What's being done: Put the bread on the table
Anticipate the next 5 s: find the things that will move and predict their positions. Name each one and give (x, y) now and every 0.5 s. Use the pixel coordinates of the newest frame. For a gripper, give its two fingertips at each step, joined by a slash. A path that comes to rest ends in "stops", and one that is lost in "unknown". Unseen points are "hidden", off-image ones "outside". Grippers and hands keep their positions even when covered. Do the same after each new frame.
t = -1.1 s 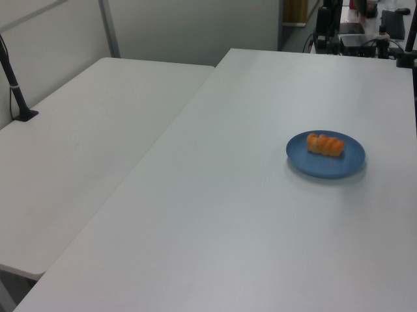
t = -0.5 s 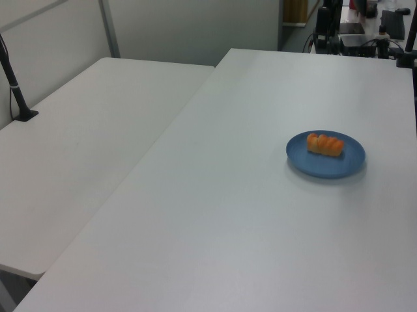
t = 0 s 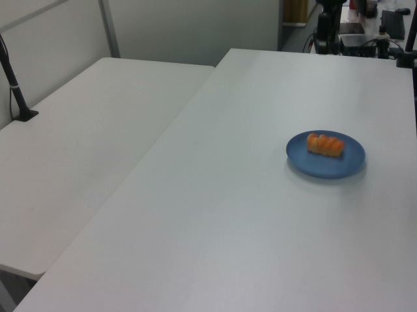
orange bread roll: (325, 145) (325, 145) (325, 145) (325, 145) (325, 145) (325, 145) (327, 141) (329, 99) (327, 58) (324, 75) (344, 132)
gripper: (331, 44)/(323, 56) (326, 78)/(319, 91) (326, 108)/(319, 122) (327, 127)/(321, 142) (326, 135)/(320, 149) (325, 142)/(322, 150) (325, 143)/(324, 146) (328, 102)/(327, 104) (326, 56)/(325, 59) (321, 77)/(319, 80) (340, 131)/(339, 135)

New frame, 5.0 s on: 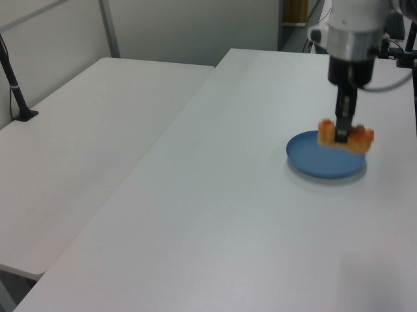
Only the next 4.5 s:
orange bread roll: (345, 136) (348, 200) (339, 253) (335, 277) (332, 272) stops
gripper: (341, 136)/(340, 141) (344, 200)/(343, 204) (335, 253)/(334, 259) (332, 277)/(331, 286) (330, 262)/(326, 291) (332, 245)/(327, 276) (317, 164)/(313, 190) (309, 80)/(304, 97) (331, 41)/(323, 52) (334, 40)/(327, 52)

